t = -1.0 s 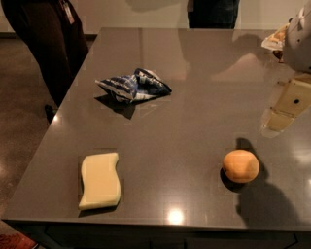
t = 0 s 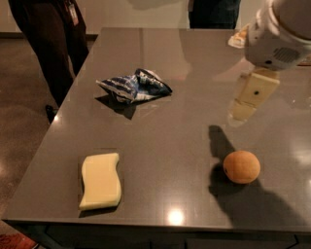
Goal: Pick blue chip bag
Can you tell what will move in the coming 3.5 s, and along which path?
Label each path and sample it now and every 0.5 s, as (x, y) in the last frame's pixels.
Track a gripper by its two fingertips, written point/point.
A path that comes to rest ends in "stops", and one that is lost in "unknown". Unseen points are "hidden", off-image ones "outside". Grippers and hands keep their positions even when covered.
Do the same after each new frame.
blue chip bag: (134, 87) (134, 87) (134, 87) (134, 87) (135, 86) (135, 85) (135, 86) (140, 77)
robot gripper: (235, 123)/(230, 43) (200, 114)/(198, 44) (166, 104)/(167, 45) (148, 104)/(150, 53) (138, 107)/(139, 63) (130, 105)/(133, 75) (128, 96)/(130, 89) (133, 82)/(134, 77)

